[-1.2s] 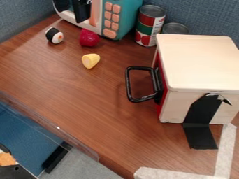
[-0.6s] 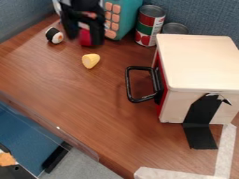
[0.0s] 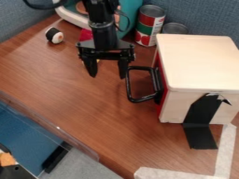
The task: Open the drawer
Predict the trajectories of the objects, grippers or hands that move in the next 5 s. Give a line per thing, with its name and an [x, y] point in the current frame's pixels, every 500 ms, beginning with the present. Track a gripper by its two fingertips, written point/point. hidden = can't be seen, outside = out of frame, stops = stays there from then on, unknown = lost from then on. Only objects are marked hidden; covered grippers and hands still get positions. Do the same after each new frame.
wooden drawer with red front: [185, 83] [185, 83] [185, 83] [185, 83] [179, 83] [170, 82] [160, 81] [146, 80] [132, 79] [131, 80] [141, 79]
black robot gripper: [93, 77]/[122, 79] [106, 81]/[134, 80] [114, 87]/[136, 86] [121, 93]/[137, 93] [115, 94]/[127, 94] [105, 94]/[114, 94] [94, 93]/[101, 93] [81, 92]/[88, 92] [67, 91]/[75, 91] [64, 91]/[72, 91] [72, 88]/[80, 88]

